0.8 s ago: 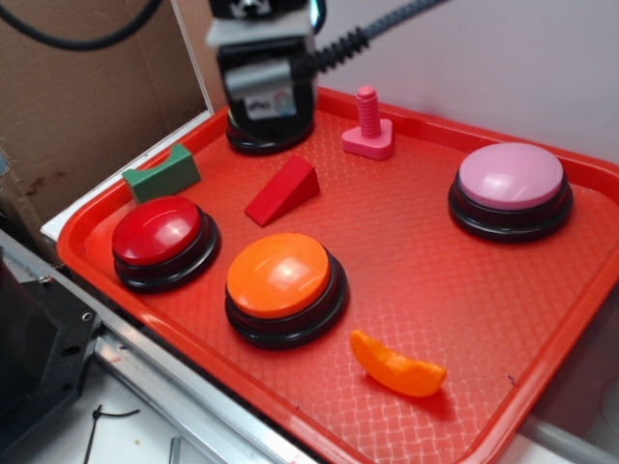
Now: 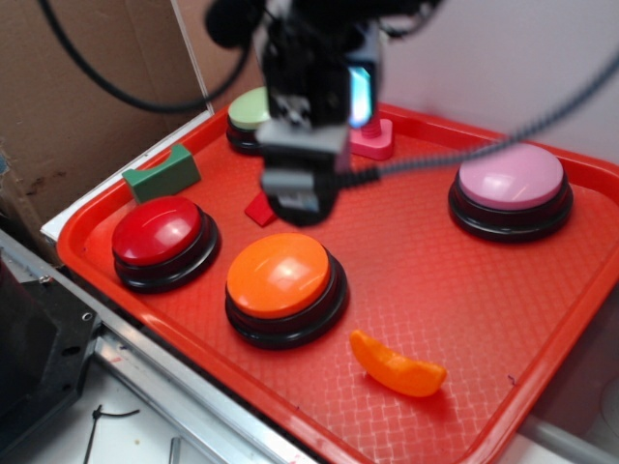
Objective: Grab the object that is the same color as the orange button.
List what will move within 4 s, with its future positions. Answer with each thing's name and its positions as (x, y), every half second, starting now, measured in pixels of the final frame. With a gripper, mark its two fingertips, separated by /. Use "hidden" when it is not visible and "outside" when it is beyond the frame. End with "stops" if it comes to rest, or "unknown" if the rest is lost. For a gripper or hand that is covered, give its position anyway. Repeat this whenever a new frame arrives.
orange toy fruit slice: (397, 367) (397, 367) (397, 367) (397, 367) (397, 367) (397, 360) (390, 272) (338, 68) hidden
robot's right gripper: (368, 151)/(335, 219) (409, 277)/(365, 335) (384, 338)/(348, 402) (382, 339)/(349, 407) (380, 353)/(354, 418) (368, 369)/(355, 407) (344, 290)/(350, 329) (247, 110)/(282, 131) outside

